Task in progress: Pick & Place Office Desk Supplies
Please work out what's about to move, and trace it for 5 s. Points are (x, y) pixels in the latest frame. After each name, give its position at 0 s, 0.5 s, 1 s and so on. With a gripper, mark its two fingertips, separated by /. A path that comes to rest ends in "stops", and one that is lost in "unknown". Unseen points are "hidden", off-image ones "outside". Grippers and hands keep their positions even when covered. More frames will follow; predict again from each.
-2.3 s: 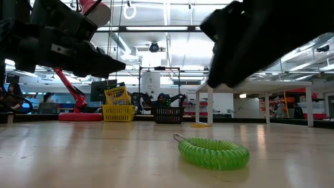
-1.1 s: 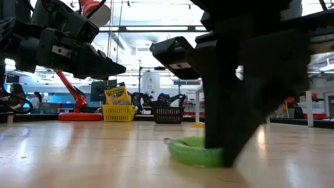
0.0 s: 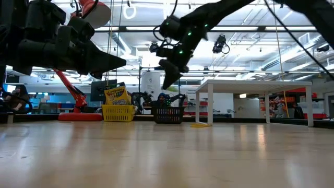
yellow cord: (200, 125) (200, 125) (200, 125) (200, 125) (200, 125) (200, 125) (200, 125) (200, 125) (200, 125) (185, 120) (158, 110)
robot's left gripper: (126, 63)/(125, 63) (125, 66)/(125, 66) (124, 69)/(124, 68) (123, 70)/(123, 70) (128, 70)/(128, 70) (127, 72)/(127, 72) (127, 74)/(127, 73) (126, 74)/(126, 74) (126, 75)/(126, 75) (122, 78)/(122, 77) (135, 80)/(130, 79)
robot's right gripper: (164, 88)/(164, 88) (166, 100)/(167, 100) (164, 80)/(166, 80) (174, 82)/(174, 82) (192, 106)/(193, 105) (188, 103)/(188, 101) (191, 118)/(189, 116) (195, 123)/(191, 119) (196, 127)/(194, 125) (184, 113)/(183, 113) (148, 87)/(148, 87)

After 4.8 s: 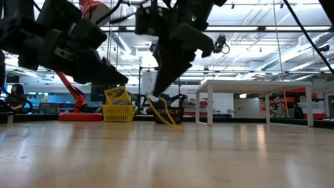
yellow cord: (163, 112) (151, 107) (145, 108) (80, 63) hidden hidden hidden hidden hidden hidden hidden
robot's left gripper: (126, 80)/(125, 79) (141, 85)/(131, 88) (143, 91)/(142, 91) (104, 50)/(104, 50) outside outside outside outside outside (7, 97)/(4, 97) (140, 100)/(139, 100)
robot's right gripper: (158, 96)/(158, 96) (143, 80)/(143, 80) (141, 73)/(141, 73) (203, 59)/(200, 55) (206, 71)/(205, 71) (204, 70)/(203, 69) (202, 68)/(202, 68) (203, 69)/(202, 68) (204, 70)/(203, 70) (215, 76)/(214, 75) (242, 54)/(242, 53)

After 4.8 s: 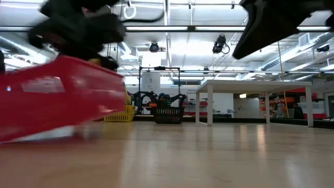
red plastic basket: (56, 98) (178, 106) (193, 110) (208, 115) (208, 115) (207, 115) (206, 112) (209, 92) (216, 52) (239, 42) (264, 64)
robot's left gripper: (96, 95)/(95, 95) (182, 105)/(182, 105) (193, 108)/(193, 107) (167, 68)/(163, 65) (137, 49)/(137, 48) (128, 43)/(128, 42) (128, 45)/(128, 45) (128, 47)/(128, 46) (128, 47)/(128, 47) (128, 50)/(128, 49) (128, 50)/(128, 50)
robot's right gripper: (235, 58)/(234, 57) (249, 72)/(249, 72) (247, 72)/(247, 72) (229, 61)/(228, 61) (208, 68)/(205, 70) (210, 105)/(206, 101) (208, 106)/(207, 106) (210, 87)/(210, 87) (220, 41)/(219, 40) (242, 31)/(241, 31) (269, 58)/(269, 58)

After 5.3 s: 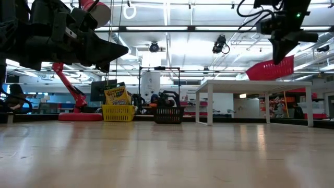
red plastic basket: (271, 69) (271, 71) (269, 72) (266, 73) (265, 73) (267, 73) (271, 73) (271, 73) (271, 73) (273, 73) (275, 73)
robot's right gripper: (275, 64)/(275, 64) (276, 69)/(276, 69) (274, 69)/(273, 69) (271, 65)/(270, 64) (263, 62)/(265, 62) (278, 69)/(279, 68) (287, 67)/(287, 66) (253, 65)/(253, 65) (243, 73)/(244, 73) (248, 73)/(248, 73) (245, 72)/(245, 72)

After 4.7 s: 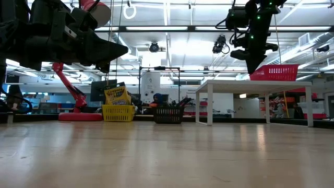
black plastic basket: (169, 115) (169, 115) (169, 115) (169, 115) (169, 115) (169, 115) (169, 115) (168, 112) (176, 85) (193, 53) (216, 61)
robot's left gripper: (128, 50)/(127, 49) (127, 65)/(127, 65) (136, 63)/(136, 63) (121, 60)/(121, 60) (121, 63)/(121, 63) (123, 62)/(122, 62) (123, 62)/(122, 62) (123, 63)/(122, 63) stops
robot's right gripper: (249, 74)/(250, 74) (238, 65)/(238, 65) (206, 43)/(206, 43) (171, 66)/(171, 66) (165, 94)/(167, 92) (165, 105)/(168, 103) (166, 110)/(168, 107) (167, 110)/(167, 110) (161, 87)/(161, 87) (199, 39)/(199, 38) (234, 58)/(234, 58)

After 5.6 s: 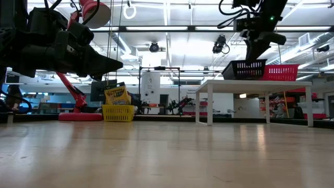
robot's right gripper: (247, 65)/(247, 65) (248, 67)/(247, 66) (251, 67)/(251, 67) (252, 68)/(251, 67) (252, 68)/(250, 66) (252, 67)/(250, 65) (251, 66)/(249, 62) (246, 54)/(247, 53) (246, 59)/(247, 58) (250, 57)/(250, 57) (229, 32)/(229, 32)

